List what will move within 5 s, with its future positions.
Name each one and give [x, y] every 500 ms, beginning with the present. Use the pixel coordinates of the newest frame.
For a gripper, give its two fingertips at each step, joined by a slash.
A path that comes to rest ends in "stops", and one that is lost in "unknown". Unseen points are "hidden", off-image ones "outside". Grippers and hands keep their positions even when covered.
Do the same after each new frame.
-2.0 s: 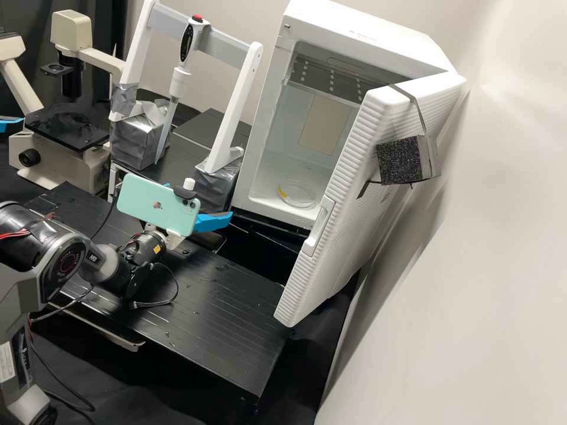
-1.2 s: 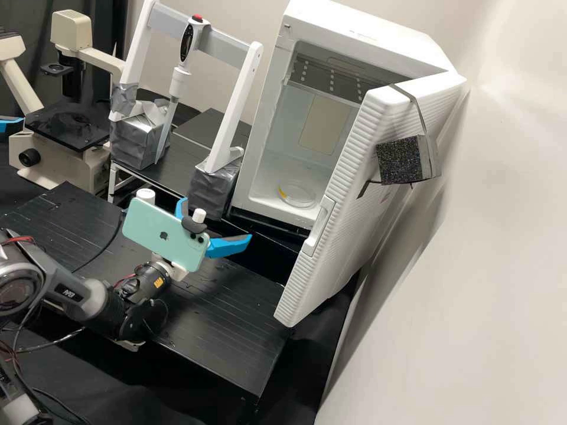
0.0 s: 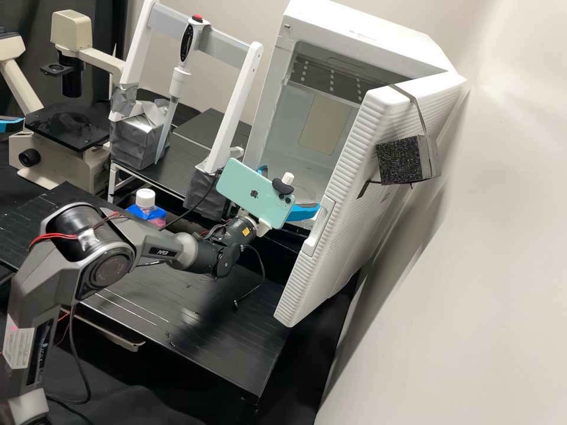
clear petri dish: [297, 194] [297, 194] [297, 194] [297, 194] [297, 194] [297, 194] [300, 195] [290, 194] [250, 194] [139, 174] [84, 129]
robot's right gripper: [319, 207]/[265, 170] [317, 207]/[265, 172] [321, 211]/[270, 176] [310, 203]/[278, 183] [310, 206]/[279, 186] [311, 206]/[279, 186] [320, 207]/[287, 186] [332, 206]/[298, 182] [277, 210]/[239, 187] [164, 181]/[118, 170] [111, 132]/[61, 130]

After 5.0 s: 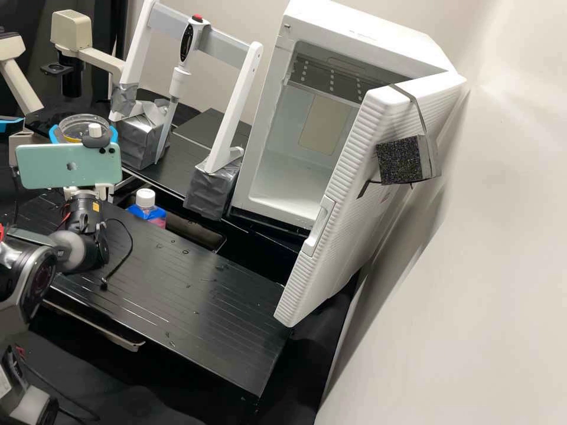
robot's right gripper: [111, 132]/[61, 130] [87, 112]/[39, 111] [88, 118]/[43, 114] [89, 110]/[47, 105] [95, 116]/[55, 111] [90, 109]/[49, 105] [89, 116]/[49, 111] [90, 117]/[50, 113] [110, 119]/[45, 111] [106, 124]/[40, 117] [97, 102]/[18, 102]

